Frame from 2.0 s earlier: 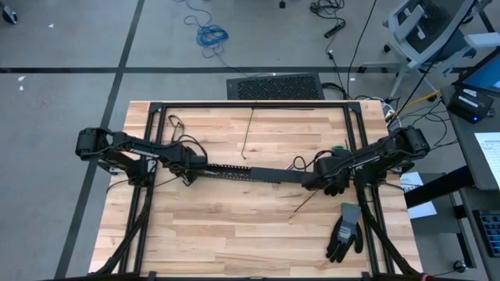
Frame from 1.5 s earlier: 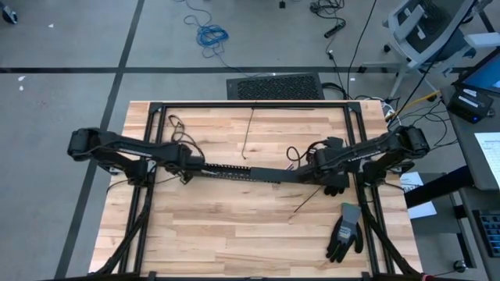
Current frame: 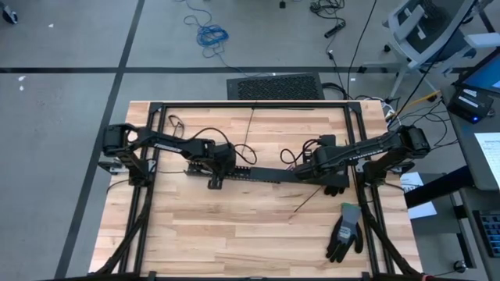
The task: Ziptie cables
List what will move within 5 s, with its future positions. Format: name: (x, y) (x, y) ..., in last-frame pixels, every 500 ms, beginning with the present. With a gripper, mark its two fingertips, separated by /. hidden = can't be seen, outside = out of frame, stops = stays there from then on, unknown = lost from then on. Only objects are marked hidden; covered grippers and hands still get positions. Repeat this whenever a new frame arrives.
black slotted cable duct: (233, 173) (223, 173) (223, 173) (223, 173) (222, 173) (222, 173) (221, 172) (219, 172) (219, 170) (222, 171) (226, 172)
flat black duct cover: (299, 176) (291, 173) (291, 173) (291, 173) (289, 173) (288, 173) (288, 173) (286, 173) (285, 174) (288, 174) (292, 174)
black zip tie: (183, 172) (175, 175) (175, 175) (175, 175) (173, 175) (173, 175) (173, 175) (171, 174) (171, 171) (173, 173) (175, 176)
robot's left gripper: (226, 174)/(226, 174) (216, 175)/(216, 175) (222, 162)/(222, 162) (221, 153)/(221, 153) (217, 153)/(217, 153) (176, 167)/(176, 167) (172, 167)/(172, 167) (177, 170)/(177, 170) (174, 163)/(174, 163) (170, 166)/(170, 166) (177, 171)/(177, 171)
robot's right gripper: (330, 150)/(330, 150) (330, 150)/(330, 150) (350, 165)/(350, 165) (347, 172)/(347, 172) (339, 174)/(339, 174) stops

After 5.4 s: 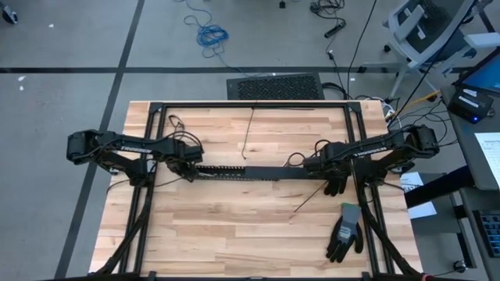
flat black duct cover: (295, 173) (295, 173) (295, 173) (289, 171) (289, 171) (289, 170) (287, 171) (279, 169) stops
robot's right gripper: (342, 173)/(342, 173) (350, 173)/(350, 173) (347, 175)/(347, 175) (331, 173)/(331, 173) (344, 161)/(344, 161) (343, 169)/(343, 169) (336, 174)/(336, 174) (328, 167)/(328, 167) (344, 162)/(344, 162) (332, 168)/(332, 168) (325, 168)/(325, 168)

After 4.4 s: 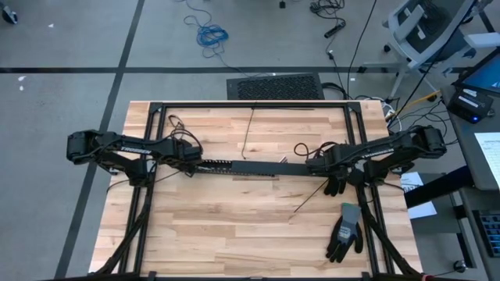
black slotted cable duct: (227, 168) (224, 168) (222, 169) (221, 169) (223, 169) (225, 168) (229, 168) (234, 167) (238, 167) stops
flat black duct cover: (282, 169) (279, 169) (276, 169) (275, 169) (277, 170) (280, 171) (284, 172) (288, 173) (292, 174) stops
black zip tie: (177, 172) (175, 171) (173, 170) (173, 169) (174, 169) (176, 169) (180, 168) (184, 166) (189, 164) stops
robot's left gripper: (179, 161)/(179, 161) (178, 161)/(178, 161) (178, 161)/(178, 161) (177, 161)/(177, 161) (178, 160)/(178, 160) (179, 160)/(179, 160) (191, 155)/(191, 155) (236, 143)/(236, 144) (241, 150)/(240, 159) (235, 150)/(235, 160) (232, 159)/(230, 167)
robot's right gripper: (336, 167)/(336, 167) (326, 168)/(326, 169) (324, 167)/(324, 167) (323, 165)/(323, 165) (327, 170)/(327, 170) (330, 169)/(330, 169) (332, 166)/(333, 166) (328, 152)/(330, 152) (321, 148)/(326, 145) stops

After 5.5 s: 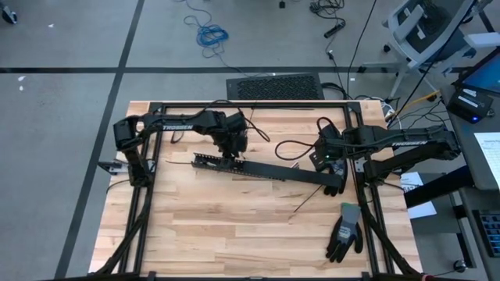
black zip tie: (247, 134) (247, 134) (247, 134) (247, 134) (247, 134) (247, 134) (247, 134) (247, 134) hidden hidden (262, 134)
robot's left gripper: (238, 158)/(236, 165) (240, 154)/(239, 162) (250, 150)/(250, 159) (238, 151)/(237, 165) (230, 154)/(230, 167) (239, 159)/(235, 173) (241, 160)/(237, 174) (243, 160)/(240, 174) stops
robot's right gripper: (320, 149)/(326, 145) (320, 149)/(325, 145) (320, 149)/(325, 145) (320, 149)/(326, 145) (320, 149)/(326, 145) (320, 153)/(325, 149) (319, 154)/(324, 150) (316, 154)/(322, 150) (313, 153)/(318, 150) stops

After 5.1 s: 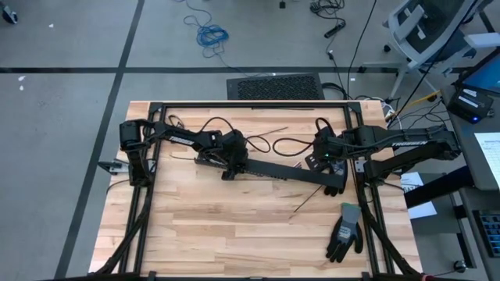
black slotted cable duct: (241, 166) (239, 165) (238, 165) (238, 165) (236, 164) (234, 162) (232, 160) (230, 158) stops
flat black duct cover: (295, 173) (292, 172) (291, 170) (291, 170) (289, 170) (287, 169) (285, 166) (283, 163) (282, 161) stops
black zip tie: (194, 160) (191, 158) (190, 158) (190, 158) (188, 157) (186, 156) (185, 155) (183, 154) stops
robot's left gripper: (244, 163)/(242, 173) (241, 161)/(238, 172) (239, 161)/(237, 171) (239, 161)/(237, 171) (237, 161)/(235, 171) (237, 161)/(235, 171) (235, 159)/(233, 169) (229, 157)/(227, 167) stops
robot's right gripper: (313, 156)/(318, 153) (339, 176)/(344, 174) (346, 179)/(347, 179) (346, 175)/(346, 175) (338, 177)/(338, 177) (326, 175)/(326, 175) (329, 168)/(329, 168) (336, 165)/(336, 165) (330, 170)/(330, 170) (336, 164)/(336, 164) (326, 165)/(326, 165)

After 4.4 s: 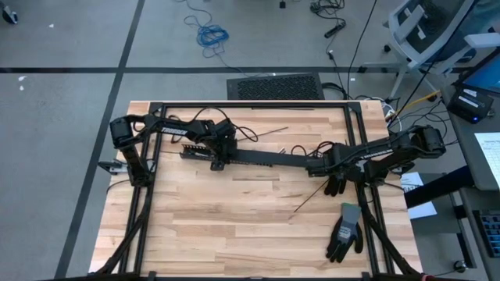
black slotted cable duct: (227, 156) (227, 156) (229, 155) (230, 154) (234, 153) (237, 154) (239, 155) (240, 156) stops
flat black duct cover: (280, 159) (280, 159) (281, 158) (282, 156) (279, 154) (274, 153) (268, 154) (270, 155) (269, 159) stops
black zip tie: (180, 153) (180, 153) (182, 153) (184, 152) (187, 155) (190, 157) (192, 159) (193, 161) (195, 164) stops
robot's left gripper: (227, 154)/(225, 164) (228, 154)/(226, 164) (229, 153)/(228, 164) (233, 152)/(231, 162) (240, 151)/(239, 161) (238, 151)/(237, 162) (241, 153)/(240, 164) (243, 153)/(243, 163) (243, 160)/(242, 171) stops
robot's right gripper: (331, 165)/(331, 165) (327, 164)/(327, 164) (319, 160)/(319, 160) (315, 157)/(315, 157) (301, 151)/(301, 151) (321, 155)/(321, 155) (304, 153)/(304, 153) (314, 158)/(314, 158) (320, 158)/(320, 158) (308, 155)/(308, 155) (302, 155)/(302, 155)

